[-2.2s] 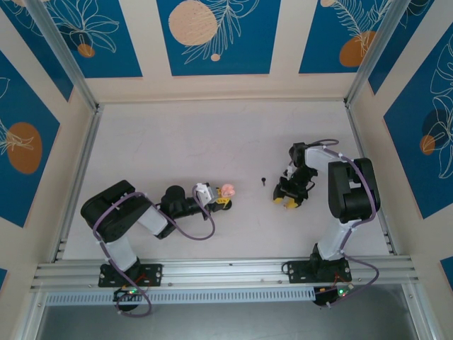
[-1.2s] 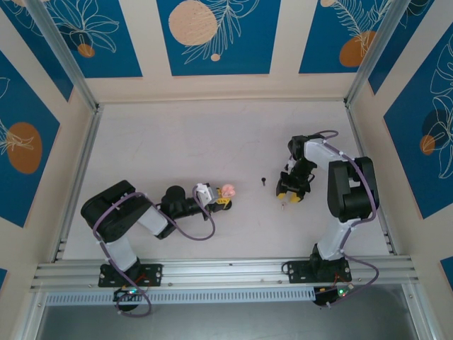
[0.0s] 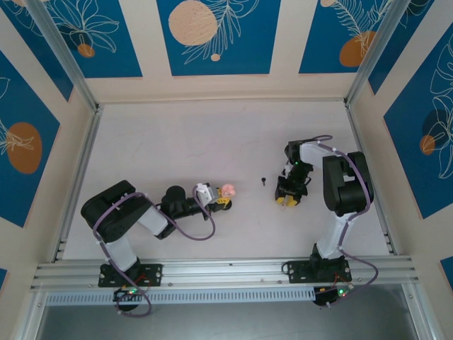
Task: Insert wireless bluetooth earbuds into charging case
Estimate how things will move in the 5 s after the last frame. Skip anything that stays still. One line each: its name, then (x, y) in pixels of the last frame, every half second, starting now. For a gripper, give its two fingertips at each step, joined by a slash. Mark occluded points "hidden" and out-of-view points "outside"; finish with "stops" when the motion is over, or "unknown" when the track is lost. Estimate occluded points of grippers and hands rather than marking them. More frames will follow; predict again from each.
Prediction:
robot's right gripper: (284, 204)/(292, 206) (286, 205)/(292, 206) (285, 205)/(290, 206) (277, 197)/(282, 198) (262, 191)/(266, 192) (252, 188)/(256, 189) (246, 188)/(250, 189) stops

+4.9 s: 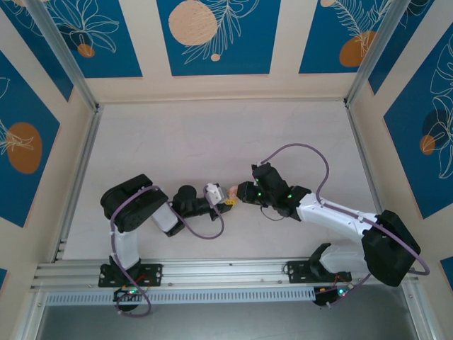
robot's right gripper: (243, 187)/(247, 188) (242, 188)/(247, 189) (241, 188)/(248, 189) (247, 184)/(254, 186) (258, 179)/(263, 181) (252, 185)/(256, 187) (246, 186)/(250, 188) (243, 188)/(246, 190) (243, 189)/(245, 190) (243, 190)/(246, 192) (244, 191)/(248, 193)

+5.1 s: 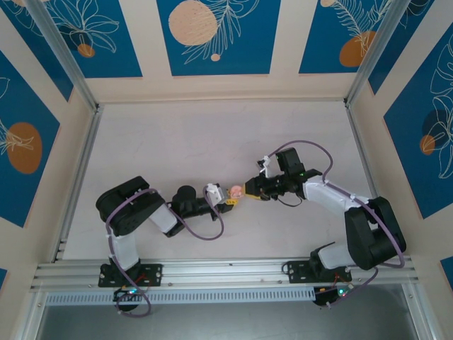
robot's right gripper: (245, 191)/(248, 193) (247, 186)/(251, 187) (249, 181)/(253, 183) (256, 179)/(260, 179) (255, 184)/(260, 176) (257, 193)/(260, 178) (252, 197)/(252, 182) (245, 201)/(243, 186) (244, 205)/(241, 191) (247, 207)/(244, 193) (251, 200)/(250, 188)

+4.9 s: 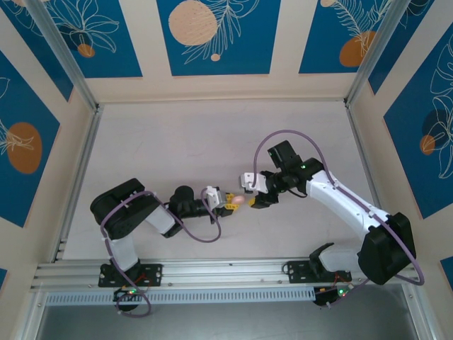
pink charging case: (239, 200) (238, 200) (238, 200) (244, 196) (251, 191) (262, 185) (273, 184) (276, 185) stops
robot's left gripper: (239, 201)/(240, 204) (239, 201)/(240, 204) (239, 201)/(240, 204) (239, 201)/(240, 205) (236, 194)/(240, 210) (231, 187)/(238, 203) (228, 186)/(236, 201) (230, 183)/(238, 197) (233, 180)/(241, 195) stops
robot's right gripper: (252, 201)/(251, 189) (247, 202)/(245, 191) (246, 203)/(245, 194) (246, 201)/(245, 196) (252, 199)/(251, 195) (273, 185)/(273, 181) (282, 187)/(282, 184) (285, 189)/(286, 186) stops

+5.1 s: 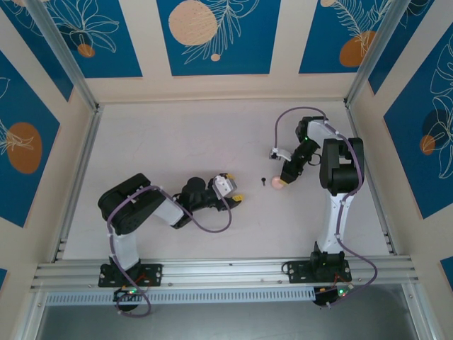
robot's left gripper: (236, 180)/(243, 194) (236, 179)/(244, 194) (228, 173)/(238, 186) (217, 172)/(230, 180) (214, 186)/(230, 189) (214, 197)/(230, 200) (218, 199)/(232, 202) (218, 202)/(232, 205) (220, 203)/(231, 206) (222, 198)/(231, 203) (230, 200)/(234, 209)
robot's right gripper: (286, 186)/(287, 182) (286, 182)/(288, 177) (276, 170)/(279, 163) (261, 166)/(267, 159) (265, 151)/(275, 152) (271, 154)/(282, 158) (272, 159)/(283, 164) (272, 160)/(284, 165) (273, 162)/(285, 166) (282, 164)/(291, 171) (277, 174)/(283, 181)

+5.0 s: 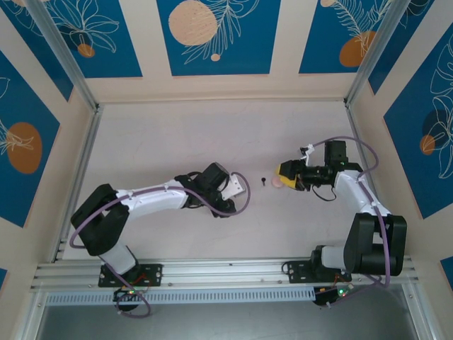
black charging case: hidden hidden hidden hidden hidden hidden (243, 194) (242, 190) (237, 196) (234, 202) (232, 203)
robot's left gripper: (230, 200)/(234, 209) (241, 200)/(243, 209) (243, 199)/(244, 210) (244, 198)/(246, 208) (244, 198)/(246, 209) (243, 192)/(247, 210) (239, 183)/(245, 205) (229, 180)/(232, 198) (230, 188)/(228, 202) (229, 196)/(226, 208) (230, 202)/(228, 207)
robot's right gripper: (277, 174)/(283, 180) (265, 187)/(270, 194) (253, 196)/(258, 201) (245, 202)/(250, 206) (243, 203)/(246, 206) (243, 202)/(245, 203) (249, 193)/(251, 193) (248, 189)/(250, 188) (242, 198)/(243, 195) (240, 203)/(241, 200) (238, 204)/(238, 201)

